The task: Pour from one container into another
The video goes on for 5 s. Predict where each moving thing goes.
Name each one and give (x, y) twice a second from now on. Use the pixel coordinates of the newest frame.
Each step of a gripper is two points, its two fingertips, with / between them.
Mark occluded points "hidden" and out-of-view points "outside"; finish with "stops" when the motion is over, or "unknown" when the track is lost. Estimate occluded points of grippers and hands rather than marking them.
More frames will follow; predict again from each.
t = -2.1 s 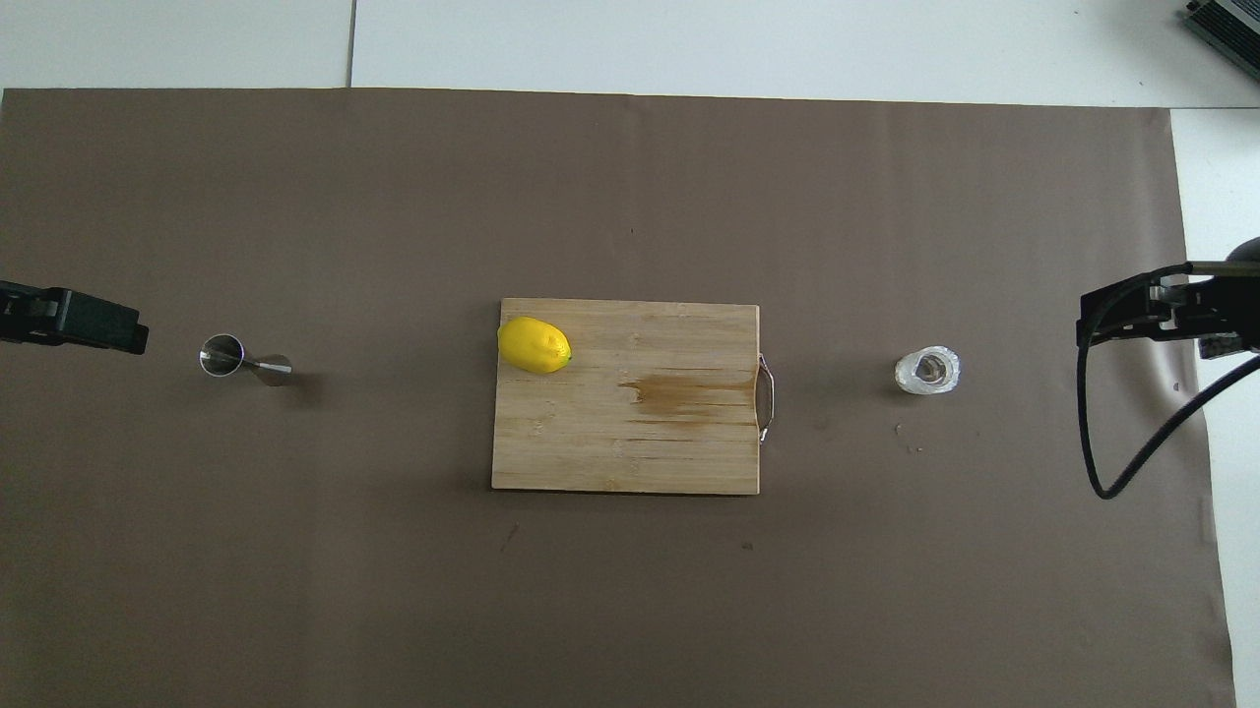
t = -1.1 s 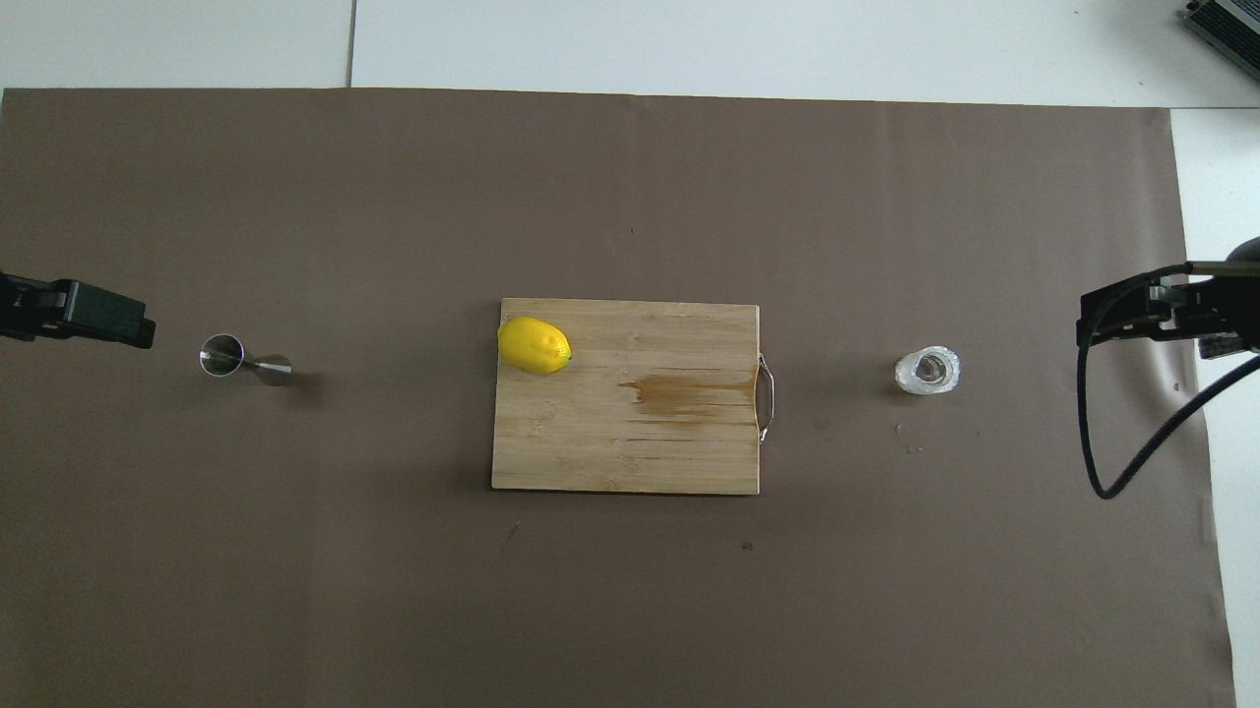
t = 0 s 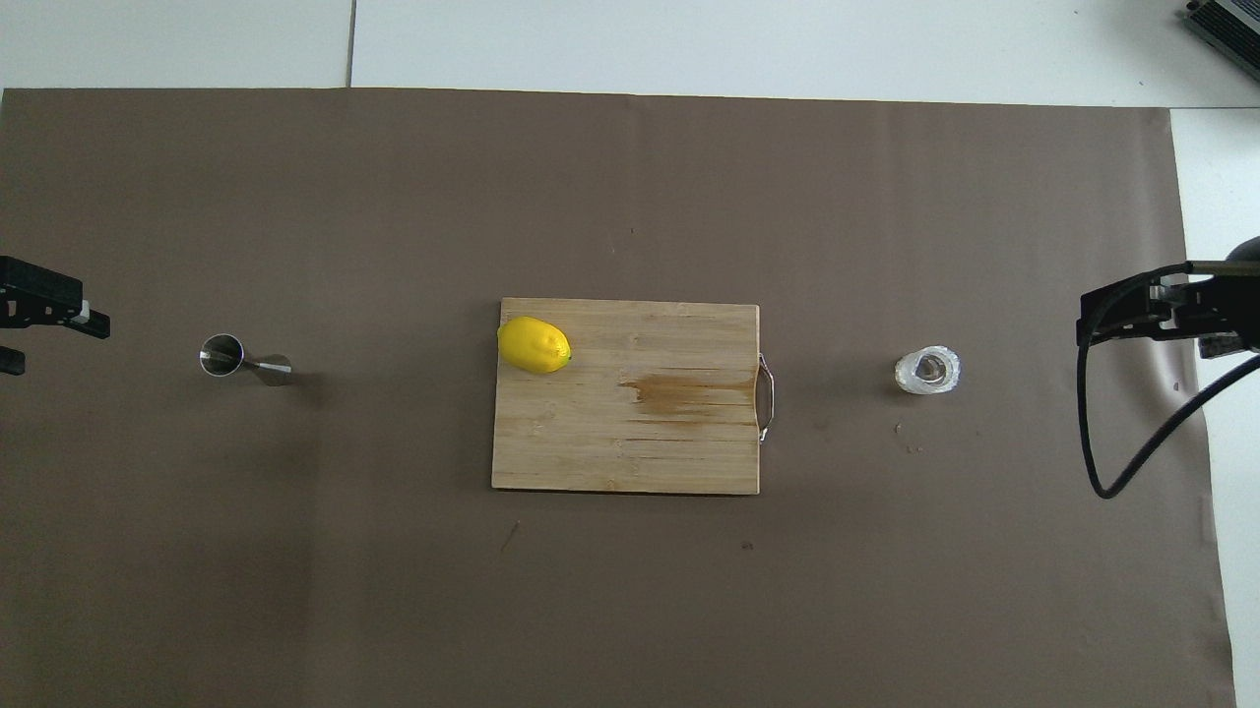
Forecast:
robot's left gripper: (98, 321)/(31, 375) (116, 312)/(77, 385) (145, 311)/(125, 389) (170, 323)/(162, 399) (194, 324)/(194, 398) (201, 315)/(206, 388) (207, 313)/(214, 385) (212, 310)/(218, 383) (217, 313)/(224, 385) stops

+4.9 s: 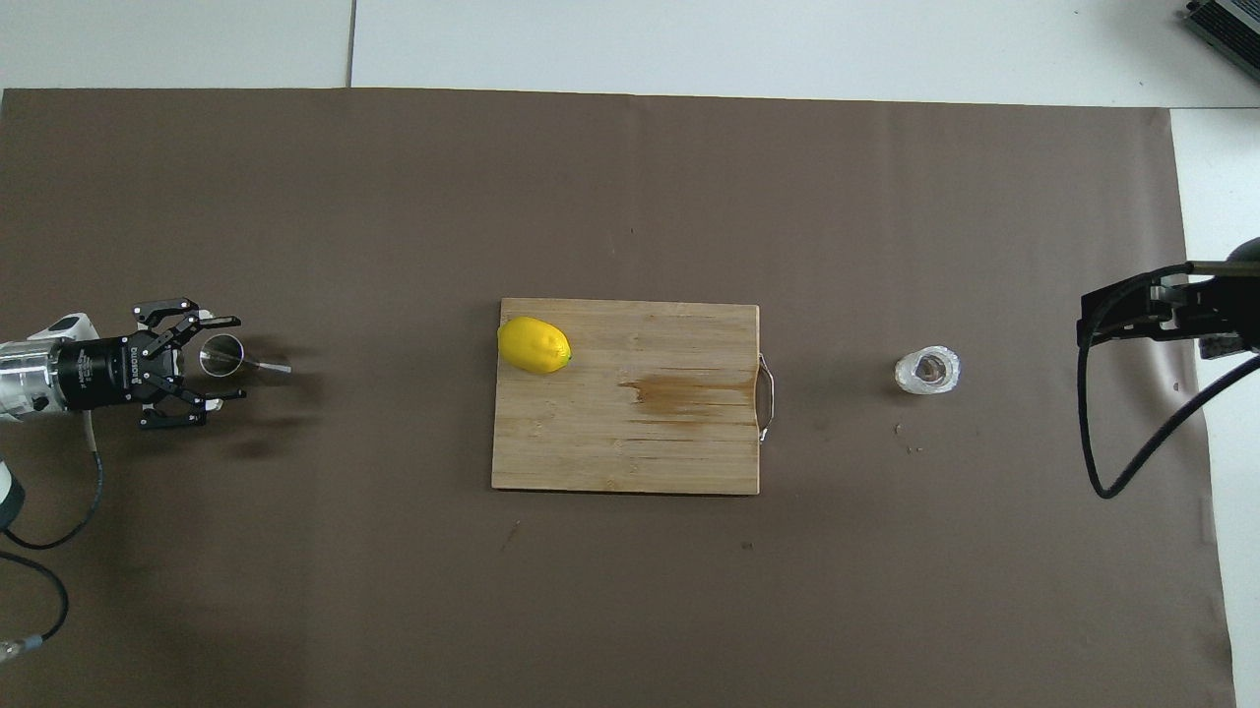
steel jigger: (244, 360) (244, 360) (243, 359) (240, 358) (240, 356) (238, 348) (308, 302) (393, 291) (504, 298) (618, 321) (651, 341)
robot's left gripper: (225, 317)/(231, 384) (228, 321)/(234, 379) (234, 330)/(237, 369) (234, 332)/(238, 365) (233, 327)/(237, 361) (245, 300)/(251, 336) (318, 264)/(321, 302) (449, 259)/(455, 298) (539, 269)/(546, 307) (626, 292)/(636, 328) (652, 322)/(665, 355)
robot's right gripper: (1203, 343)/(1087, 333) (1203, 344)/(1086, 333) (1203, 344)/(1086, 333) (1202, 344)/(1086, 333) (1223, 365)/(1107, 353) (1220, 380)/(1102, 373) (1205, 379)/(1089, 374) (1204, 380)/(1088, 374) (1214, 382)/(1098, 374) stops

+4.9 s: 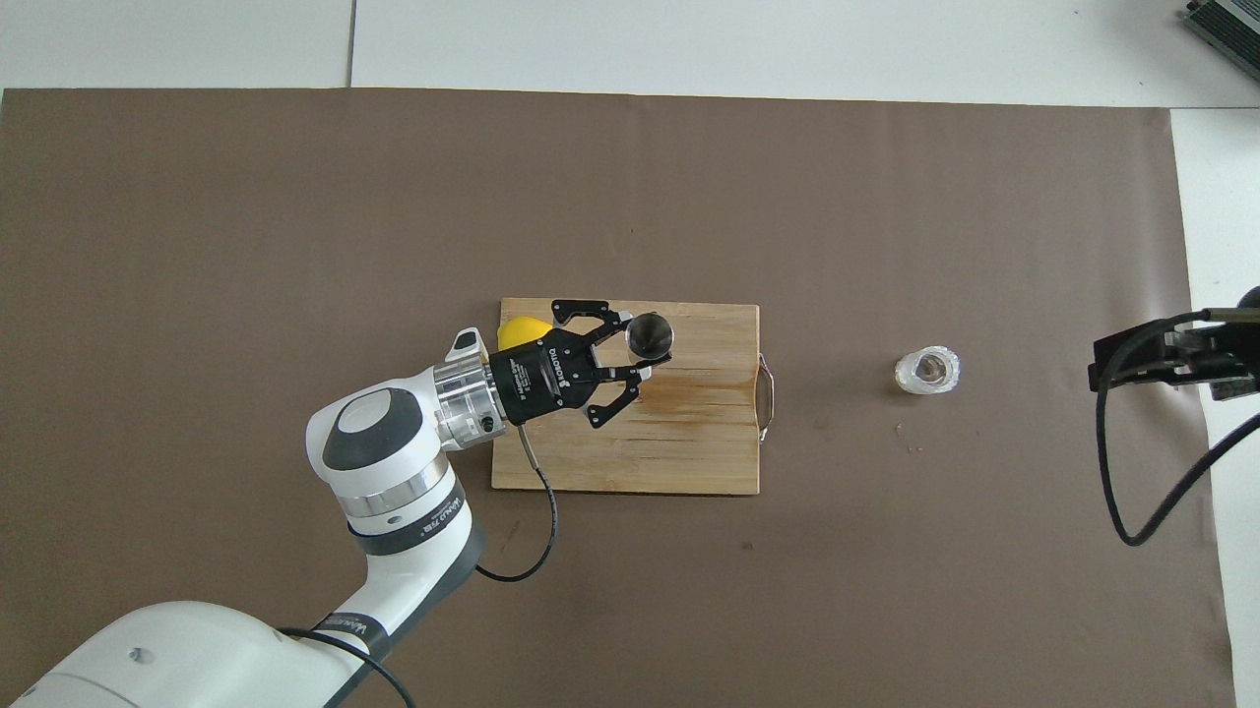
steel jigger: (650, 336) (656, 355) (659, 360) (661, 367) stops
robot's left gripper: (652, 315)/(665, 350) (652, 329)/(666, 361) (655, 335)/(668, 367) (658, 342)/(671, 373) (657, 343)/(670, 374) (656, 343)/(670, 377) (648, 336)/(669, 385) (635, 327)/(664, 395) (625, 325)/(655, 391) (609, 324)/(634, 393) (559, 311)/(577, 384)
robot's right gripper: (1214, 385)/(1098, 377) (1213, 386)/(1098, 379) (1210, 391)/(1095, 383) (1209, 399)/(1095, 391) (1209, 400)/(1095, 392) (1209, 400)/(1095, 392) (1209, 400)/(1095, 392) (1208, 400)/(1094, 392) (1175, 372)/(1070, 386) (1115, 363)/(1033, 409) (1067, 361)/(1017, 433)

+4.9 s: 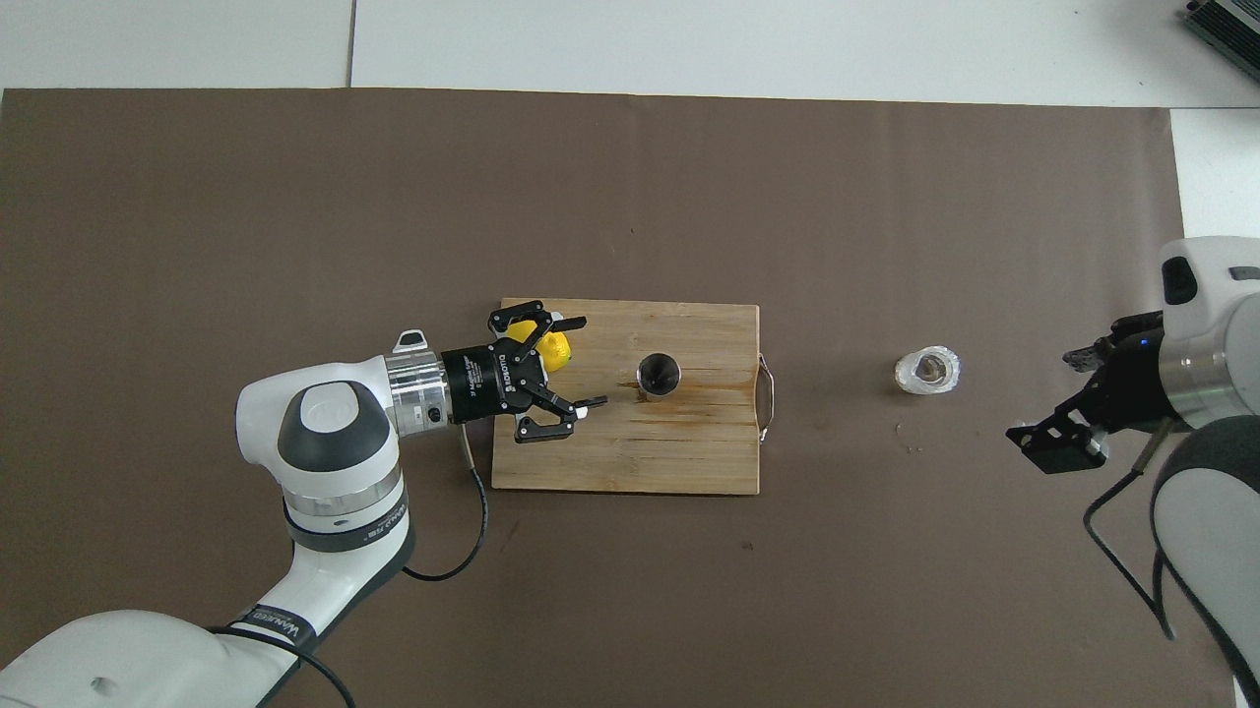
robot's left gripper: (574, 314)/(594, 386) (506, 311)/(511, 390) (404, 288)/(386, 374) (295, 257)/(260, 347) (287, 270)/(228, 346) (253, 296)/(166, 351) (223, 305)/(109, 317) (184, 306)/(71, 313) (157, 301)/(47, 308) (168, 294)/(58, 298) (144, 274)/(31, 281)
robot's right gripper: (1076, 367)/(1018, 433) (1048, 343)/(1022, 422) (1024, 328)/(1019, 404) (1001, 323)/(1004, 396) (977, 333)/(982, 402) (945, 342)/(950, 408) (934, 343)/(940, 409) (919, 343)/(925, 408) (916, 345)/(922, 410) (911, 351)/(915, 400) (908, 356)/(910, 392)

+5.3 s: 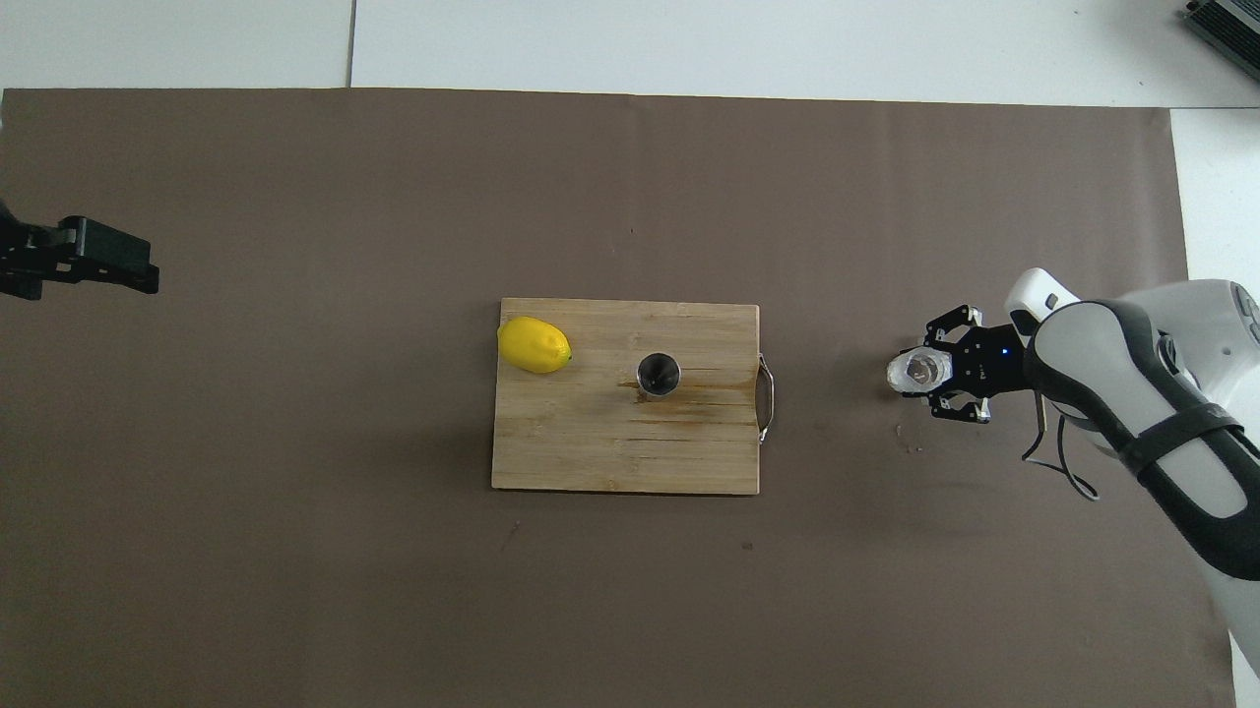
small clear glass: (919, 370) (905, 349) (856, 329) (767, 319) (724, 329) (698, 338) hidden hidden hidden hidden (717, 348)
robot's left gripper: (114, 274)/outside (104, 292)/outside (103, 315)/outside stops
robot's right gripper: (901, 352)/(902, 388) (884, 325)/(881, 363) (835, 304)/(829, 343) (769, 304)/(760, 345) (723, 315)/(711, 357) (708, 320)/(699, 361) (701, 327)/(696, 370) (704, 326)/(703, 368) stops

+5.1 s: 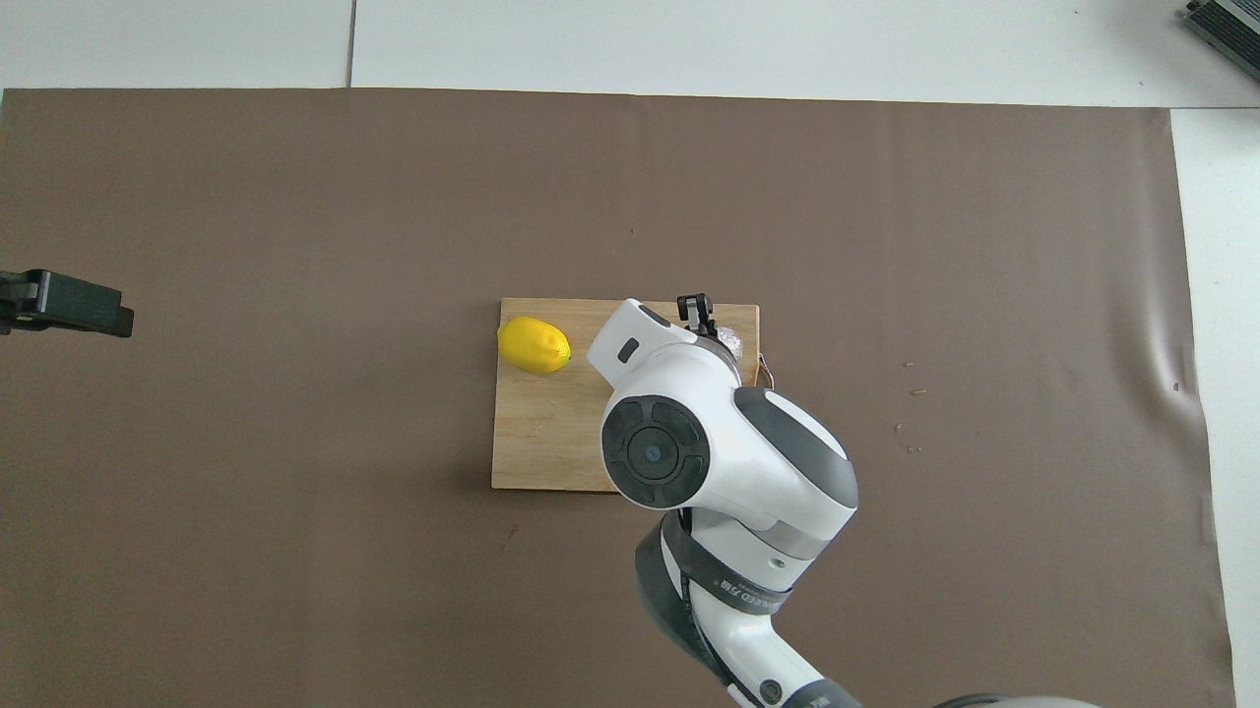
small clear glass: (717, 348) (712, 347) (709, 347) (709, 348) (711, 345) (715, 340) (714, 343) (709, 349) (705, 354) (725, 350) (742, 346)
robot's right gripper: (707, 324)/(713, 365) (705, 319)/(713, 360) (698, 318)/(708, 359) (697, 320)/(708, 361) (702, 314)/(713, 354) (703, 311)/(714, 352) (703, 312)/(713, 353) (698, 320)/(706, 361) (693, 328)/(698, 371) (712, 326)/(714, 371) (749, 317)/(749, 362)

